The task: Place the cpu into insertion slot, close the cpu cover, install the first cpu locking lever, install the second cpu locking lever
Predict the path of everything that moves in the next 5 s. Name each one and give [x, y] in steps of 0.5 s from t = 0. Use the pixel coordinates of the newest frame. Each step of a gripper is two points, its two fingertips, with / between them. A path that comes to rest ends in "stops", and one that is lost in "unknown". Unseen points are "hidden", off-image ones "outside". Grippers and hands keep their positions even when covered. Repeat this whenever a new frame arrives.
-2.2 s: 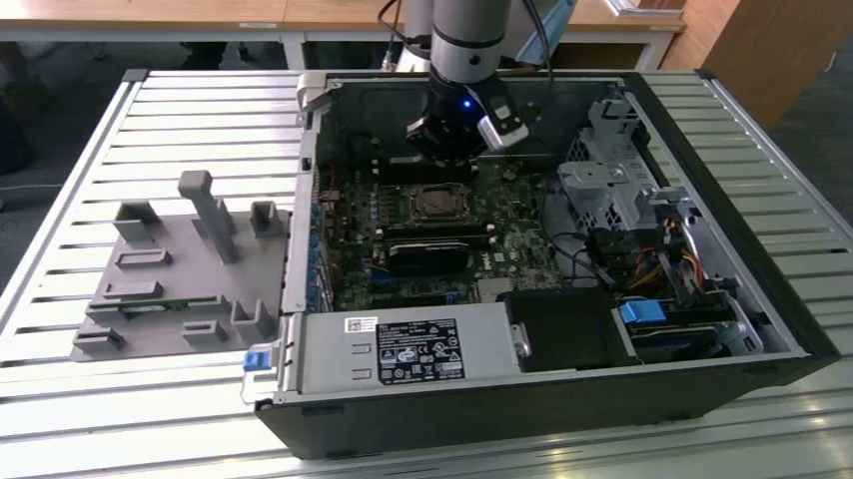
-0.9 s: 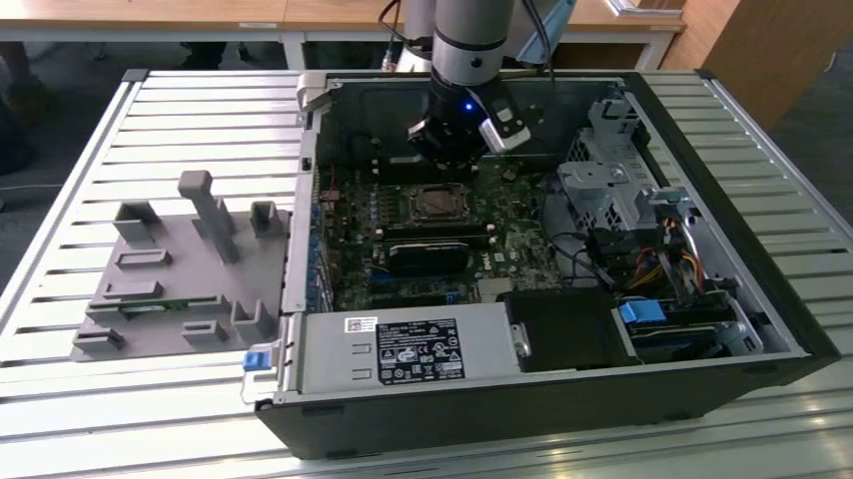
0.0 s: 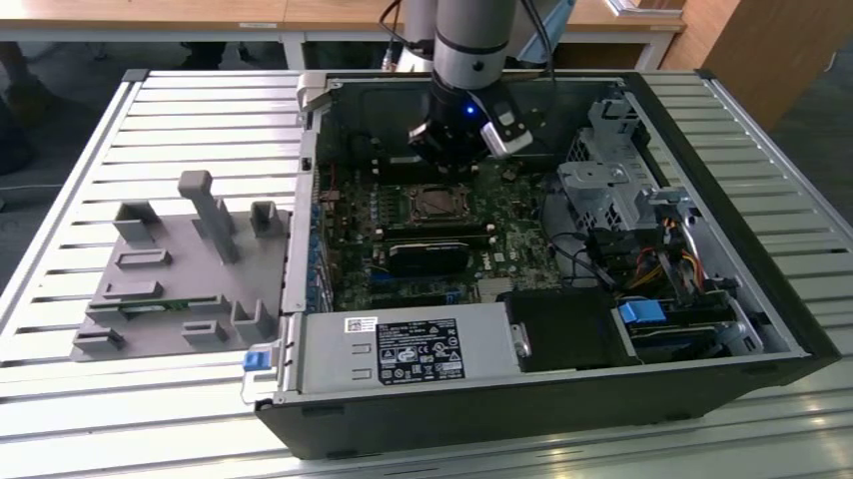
gripper: [449, 185]/[448, 185] [449, 187]/[449, 187] [450, 182]/[449, 182] [451, 173]/[451, 173] [452, 176]/[452, 176] [454, 183]/[453, 183] [454, 188]/[454, 188] [455, 189]/[454, 189] [455, 192]/[455, 192] [457, 200]/[456, 200] [457, 202]/[456, 202]

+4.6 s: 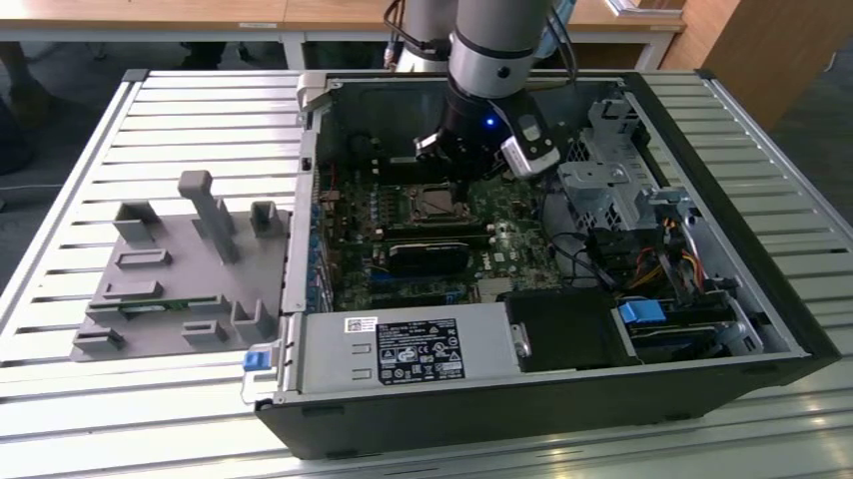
metal cpu locking lever: [468, 206] [466, 206] [463, 207] [458, 209] [454, 212] [449, 214] [445, 216] [443, 217] stops
gripper: [457, 201]/[457, 201] [456, 201]/[456, 201] [456, 205]/[456, 205] [453, 211]/[453, 211] [440, 213]/[440, 213] [434, 215]/[433, 215] [432, 219]/[431, 219] [430, 222]/[430, 222] [427, 222]/[427, 222] [423, 222]/[422, 222] [420, 223]/[419, 223]

